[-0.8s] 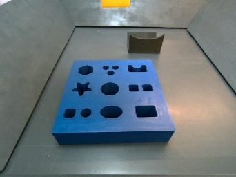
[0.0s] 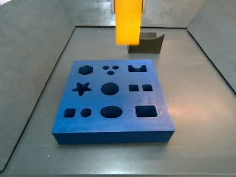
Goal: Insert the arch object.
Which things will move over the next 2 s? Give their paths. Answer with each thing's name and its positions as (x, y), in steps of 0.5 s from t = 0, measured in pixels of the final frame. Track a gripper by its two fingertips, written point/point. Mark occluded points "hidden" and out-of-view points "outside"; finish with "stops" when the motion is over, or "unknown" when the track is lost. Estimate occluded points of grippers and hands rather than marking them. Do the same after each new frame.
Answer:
yellow arch block: (128, 20) (133, 35) (134, 47) (140, 51) (140, 64)
robot gripper: (114, 13)/(143, 13) (120, 34)/(147, 34) (122, 47)/(147, 47) (128, 51)/(152, 51) (130, 65)/(151, 65)

